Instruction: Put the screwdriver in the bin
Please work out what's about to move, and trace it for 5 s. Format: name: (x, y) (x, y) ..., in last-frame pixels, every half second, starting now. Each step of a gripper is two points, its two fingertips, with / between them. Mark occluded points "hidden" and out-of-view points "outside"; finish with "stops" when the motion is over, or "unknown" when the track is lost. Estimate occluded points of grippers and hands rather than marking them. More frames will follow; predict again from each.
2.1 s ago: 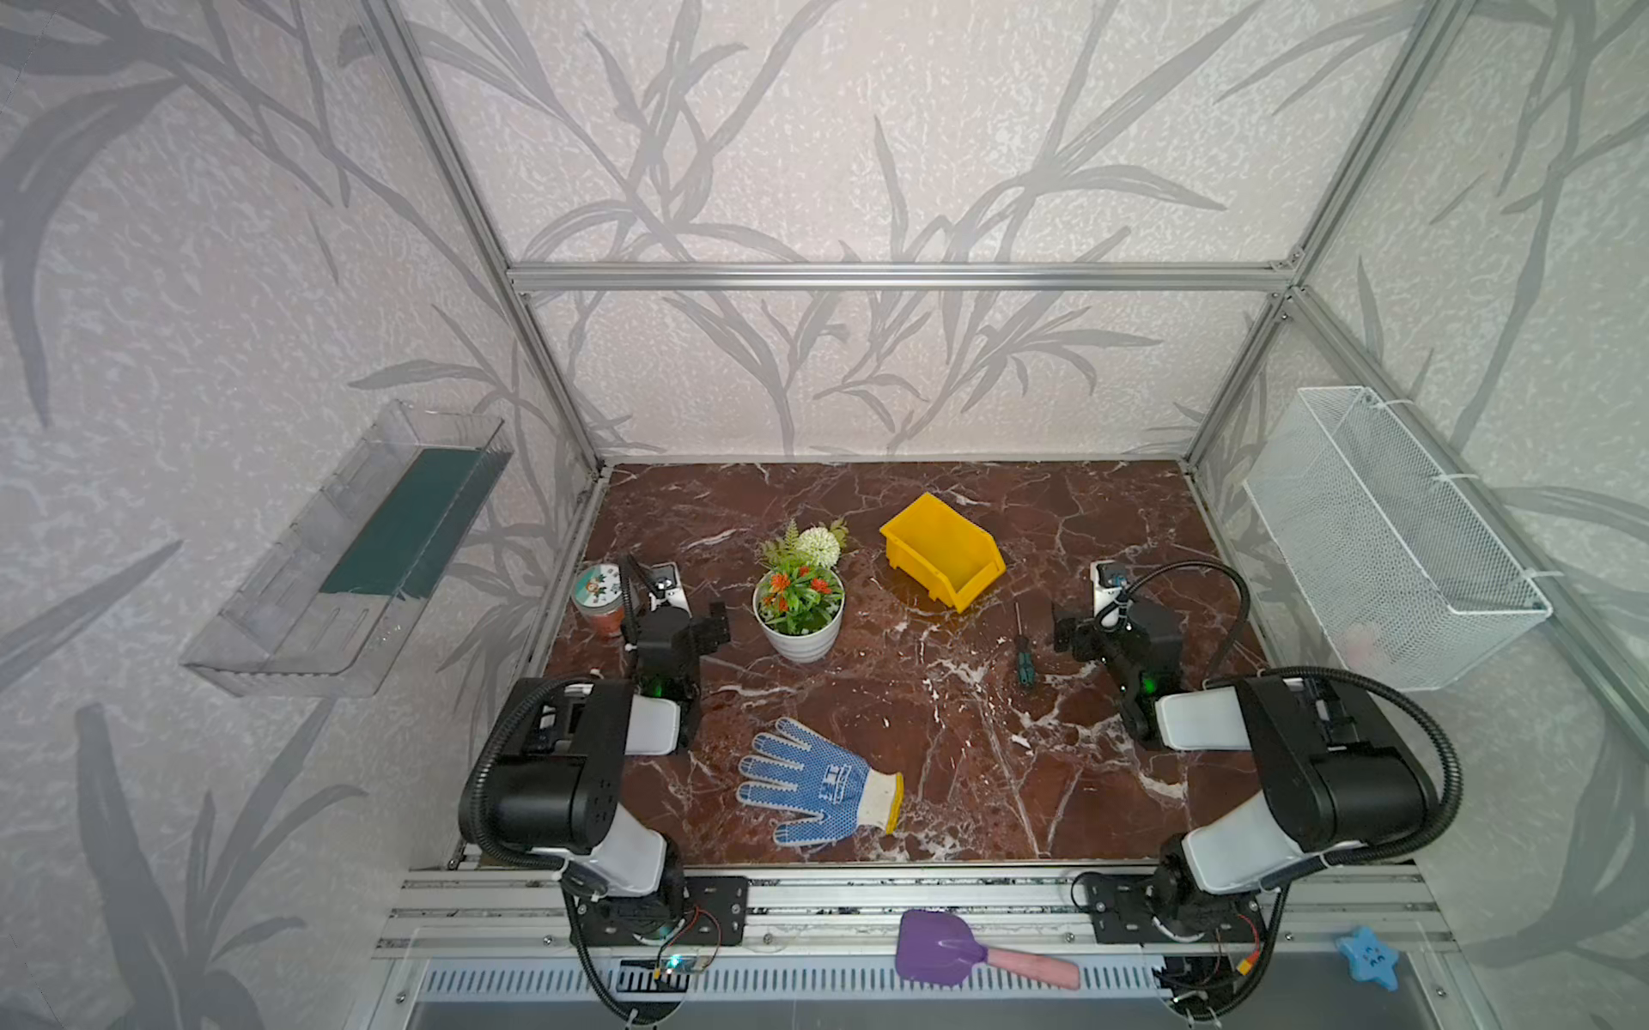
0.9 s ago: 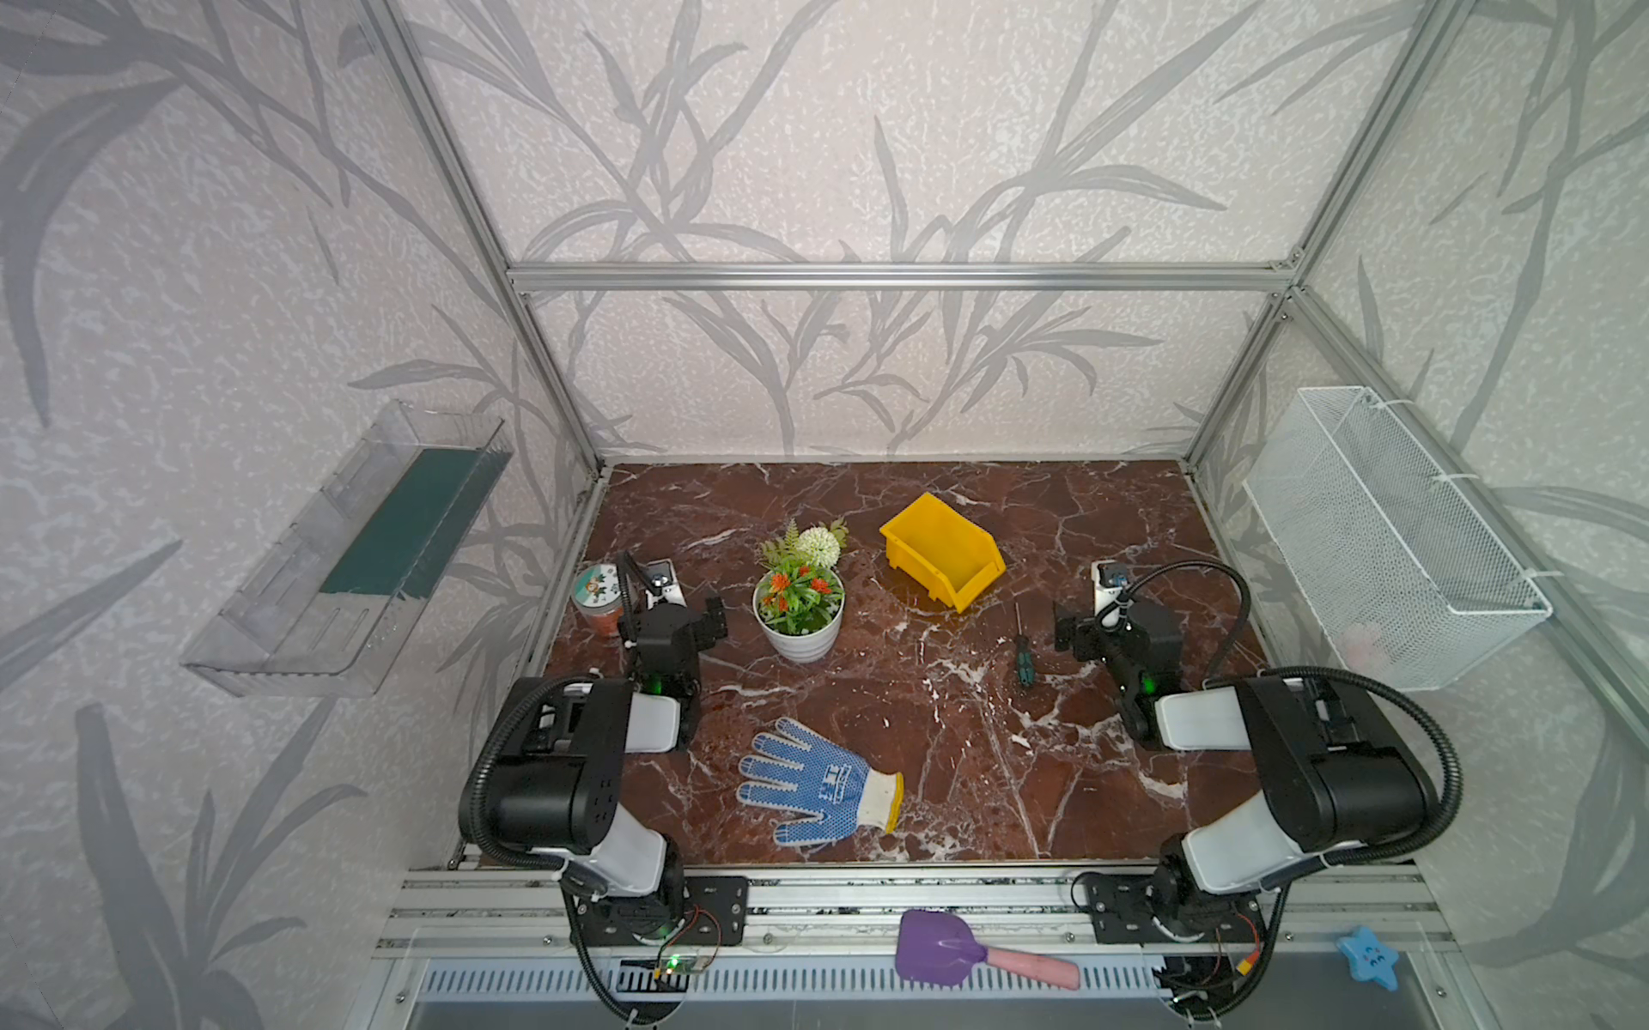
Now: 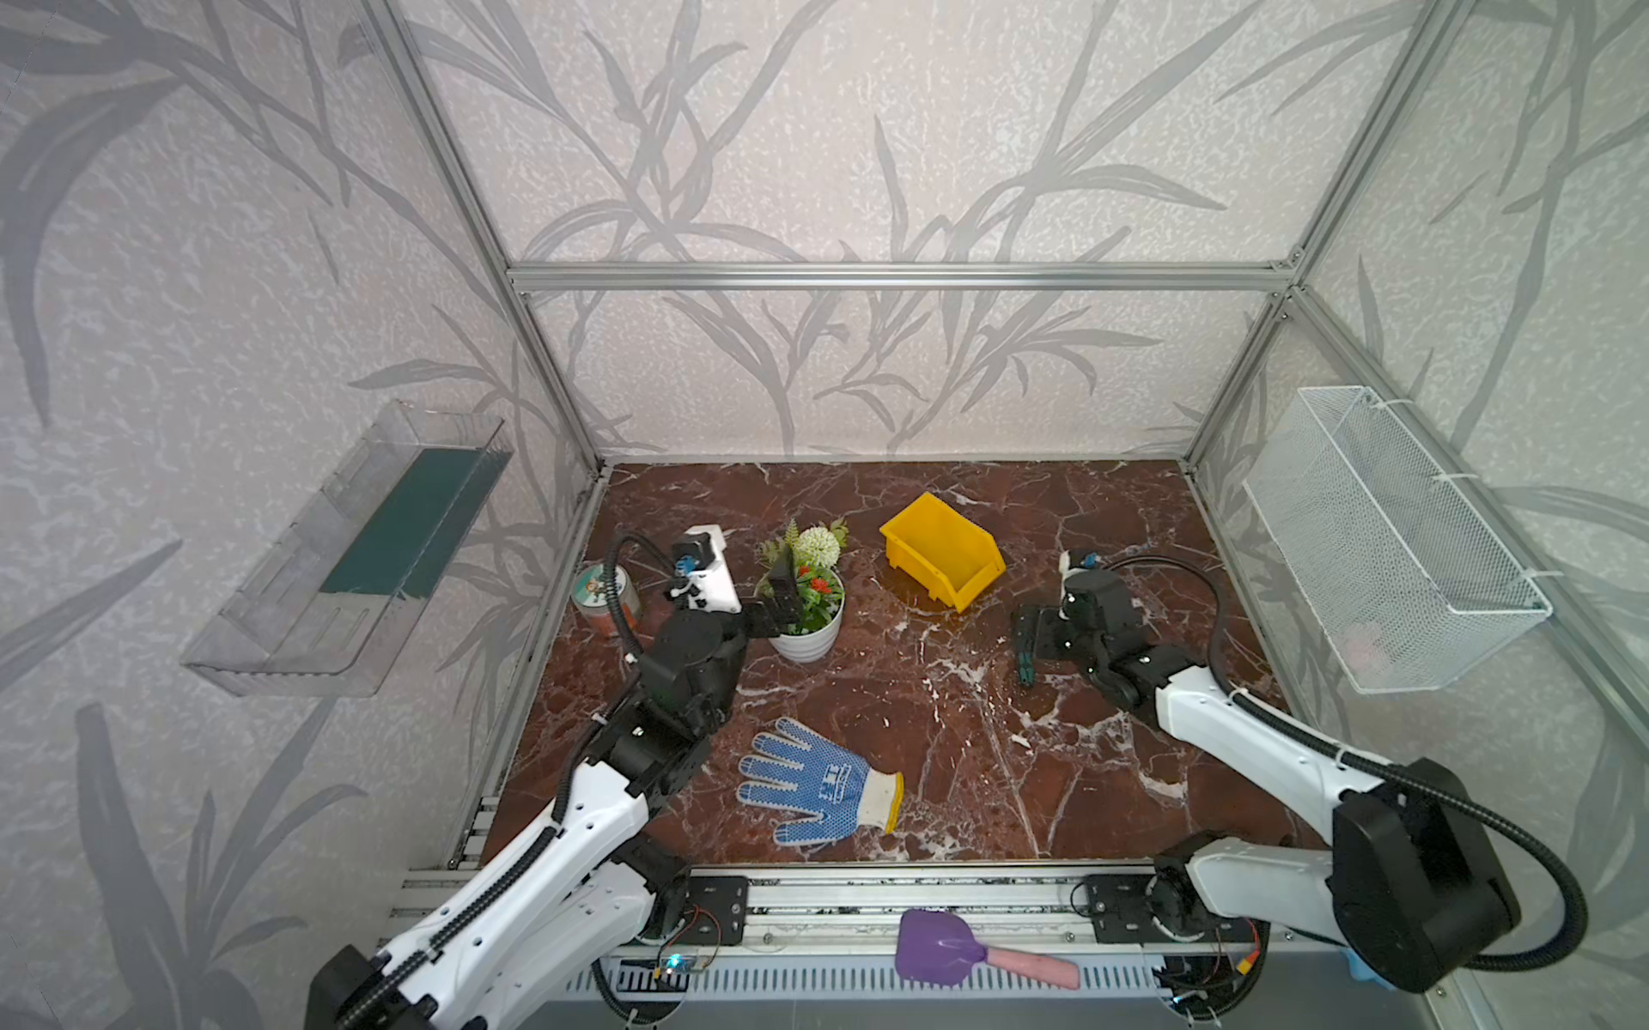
green-handled screwdriver: (1023, 657) (1023, 657) (1020, 654) (1011, 599) (987, 551) hidden hidden hidden hidden hidden (943, 564)
left gripper: (701, 590)/(786, 587) (861, 657)/(917, 682) (876, 626)/(935, 646) (850, 604)/(910, 615) (842, 582)/(902, 588) (873, 564)/(925, 572) (873, 564)/(925, 572) (873, 564)/(925, 572) (873, 564)/(925, 572) (837, 550)/(895, 555) (801, 536)/(866, 538)
right gripper: (1026, 621)/(1090, 610) (1010, 672)/(1043, 667) (1010, 667)/(1031, 664) (1003, 612)/(1021, 607) (970, 563)/(987, 561) (933, 561)/(948, 571) (934, 560)/(949, 570) (940, 566)/(956, 577) (935, 556)/(961, 572) (947, 534)/(984, 539) (959, 512)/(1007, 507)

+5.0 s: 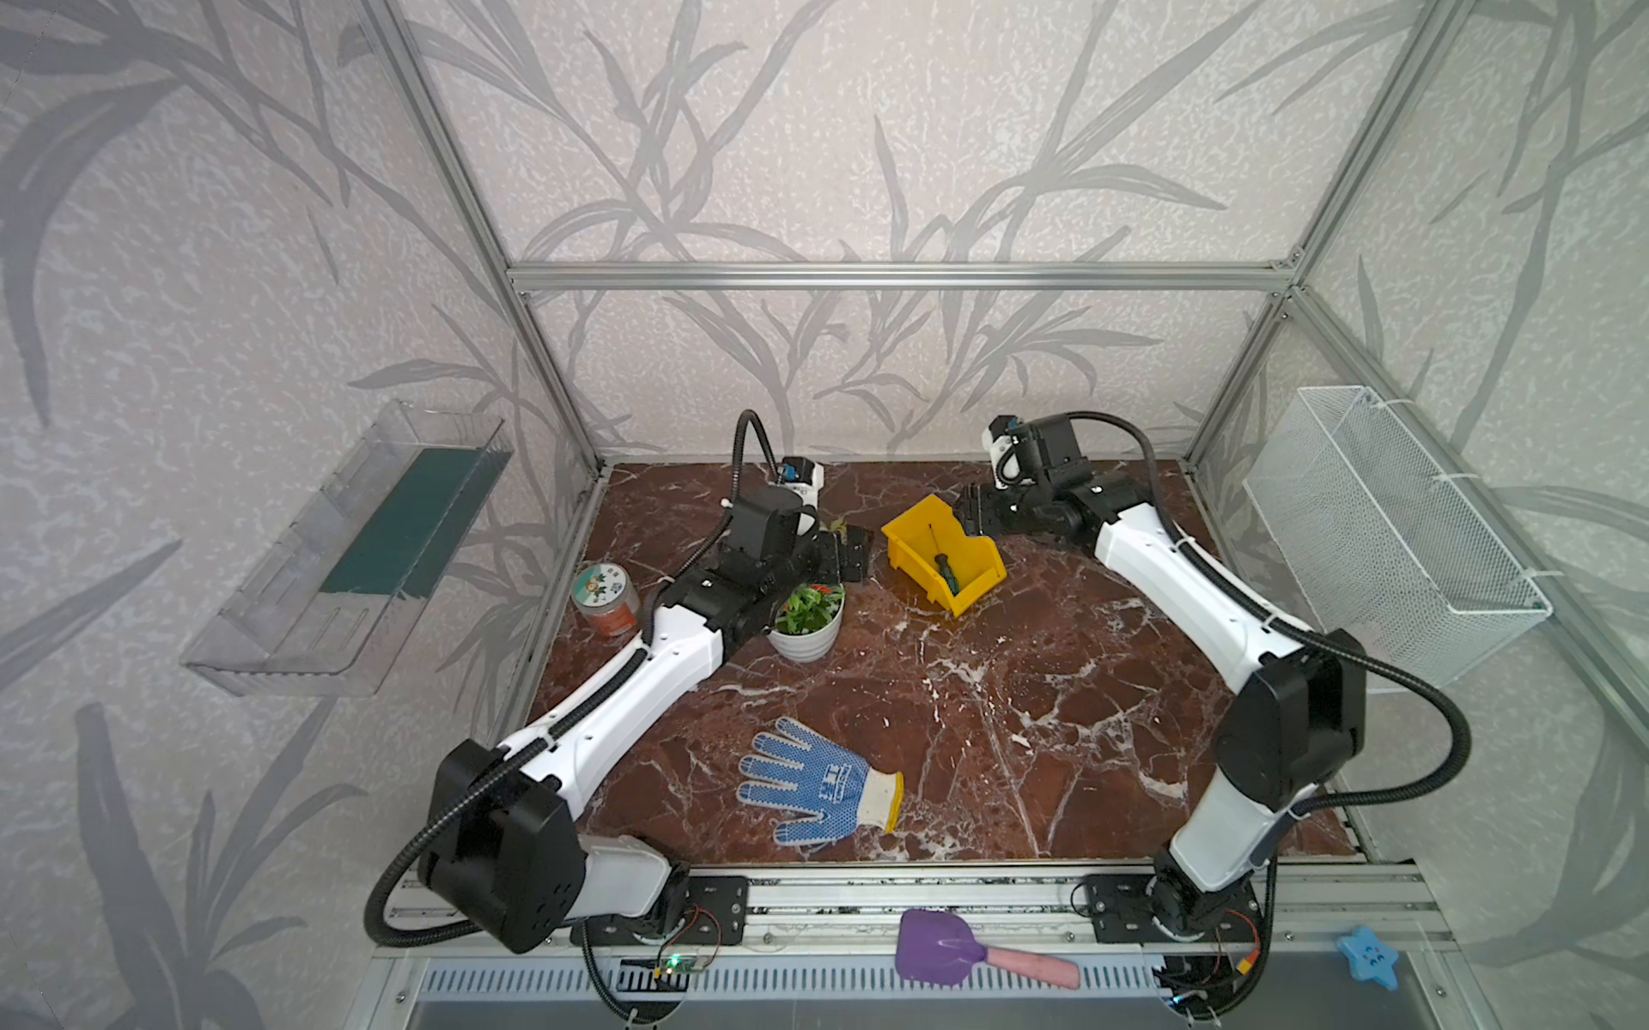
left gripper: (801, 536)/(866, 538) (676, 576)/(753, 575) (599, 630)/(695, 604) (621, 632)/(709, 615) (641, 643)/(728, 631) (636, 624)/(721, 617) (632, 606)/(715, 603) stops
right gripper: (959, 512)/(1007, 507) (1025, 595)/(1085, 586) (1064, 618)/(1149, 616) (1062, 622)/(1154, 623) (1054, 636)/(1143, 638) (1056, 623)/(1140, 622) (1059, 610)/(1137, 606) stops

